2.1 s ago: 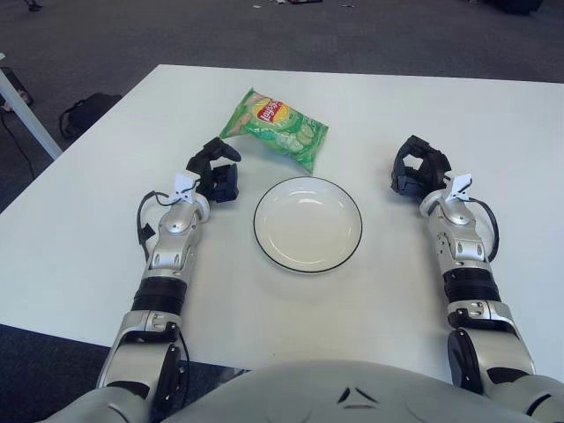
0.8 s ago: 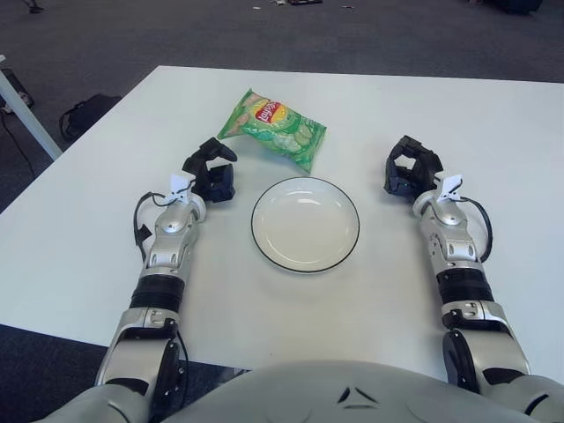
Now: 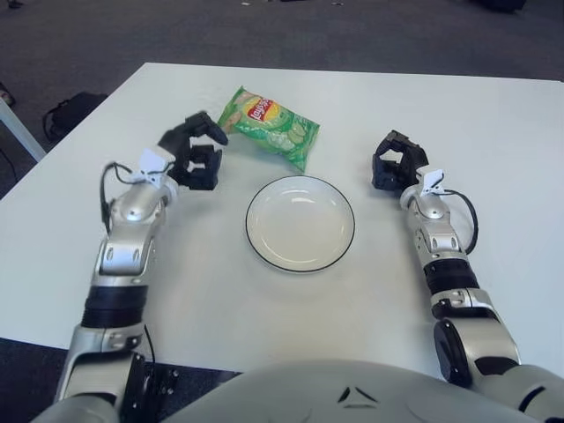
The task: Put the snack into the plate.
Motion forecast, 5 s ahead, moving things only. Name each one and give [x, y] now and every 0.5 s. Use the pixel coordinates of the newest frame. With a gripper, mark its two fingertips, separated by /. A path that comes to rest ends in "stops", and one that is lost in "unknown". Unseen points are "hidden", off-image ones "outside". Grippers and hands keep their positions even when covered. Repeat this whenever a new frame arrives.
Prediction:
green Lay's chip bag: [273, 129] [273, 129] [273, 129] [273, 129] [277, 129] [281, 130] [289, 132] [301, 135] [304, 137] [297, 137] [285, 136]
left gripper: [219, 151]/[227, 143] [233, 138]/[232, 122] [251, 119]/[248, 92] [254, 128]/[267, 84] [251, 141]/[272, 93] [248, 154]/[275, 104] [254, 160]/[284, 108] [276, 157]/[304, 101] [282, 157]/[311, 102] [267, 160]/[298, 113] [254, 157]/[284, 113]
right gripper: [374, 162]/[376, 154] [369, 157]/[372, 152] [369, 157]/[372, 152] [367, 156]/[370, 152] [367, 157]/[369, 153] [367, 158]/[369, 154] [365, 160]/[367, 156] [360, 162]/[363, 159] [358, 165]/[361, 161] stops

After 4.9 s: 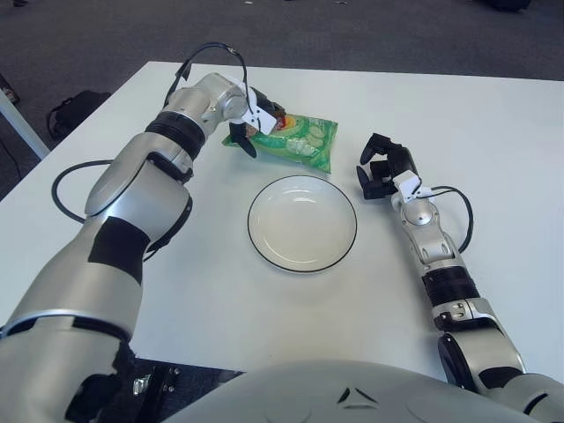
green Lay's chip bag: [285, 137] [282, 136] [279, 137] [260, 140] [238, 142] [228, 142] stops
left gripper: [255, 157]/[285, 113] [249, 160]/[281, 115] [248, 164]/[277, 123] [220, 173]/[257, 130] [191, 179]/[233, 133] [187, 178]/[225, 125] [207, 168]/[232, 105] [226, 159]/[239, 85] [238, 163]/[248, 91] [248, 171]/[256, 104] [258, 179]/[265, 117]

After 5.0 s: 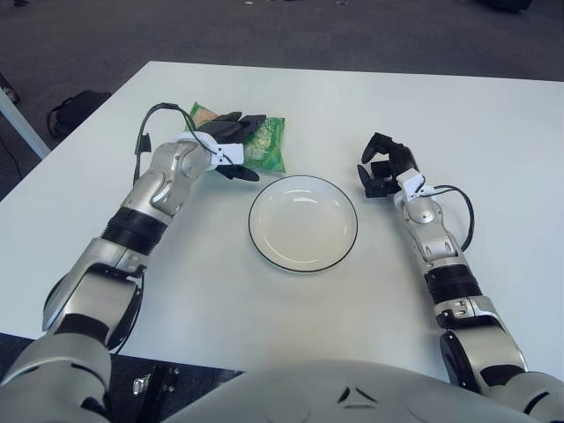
green Lay's chip bag: [232, 140] [220, 136] [204, 131] [200, 132] [198, 131] [208, 120] [236, 108] [260, 145] [284, 182] [299, 207] [300, 214]
left gripper: [258, 179]/[265, 117] [243, 174]/[250, 117] [241, 160]/[230, 109] [231, 160]/[224, 109] [221, 158]/[225, 106] [227, 145]/[242, 95] [252, 132]/[269, 84] [267, 172]/[296, 129] [282, 212]/[324, 174] [292, 240]/[343, 199] [295, 249]/[349, 194]
right gripper: [359, 165]/[363, 162] [359, 166]/[363, 163] [359, 167]/[363, 165] [356, 170]/[361, 167] [354, 173]/[359, 169] [353, 175]/[358, 171] [352, 176]/[357, 171] [350, 177]/[355, 172] stops

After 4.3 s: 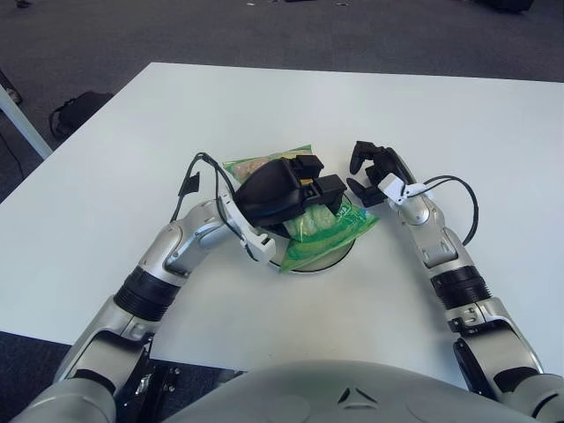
green Lay's chip bag: [299, 204] [299, 211] [300, 218] [300, 224] [301, 225] [301, 225] [300, 225] [300, 225] [299, 222] [293, 216] [293, 216]
left gripper: [291, 236]/[340, 201] [294, 245]/[346, 196] [297, 254]/[352, 191] [299, 261]/[358, 184] [293, 251]/[356, 163] [262, 223]/[328, 130] [234, 197]/[297, 122] [221, 166]/[251, 130] [206, 141]/[207, 120] [213, 145]/[219, 136] [220, 151]/[227, 143]
right gripper: [347, 179]/[352, 173] [347, 177]/[352, 171] [346, 174]/[351, 168] [346, 173]/[350, 166] [349, 171]/[353, 165] [348, 170]/[354, 164] [347, 171]/[352, 166] [350, 169]/[355, 165] [355, 164]/[360, 161] stops

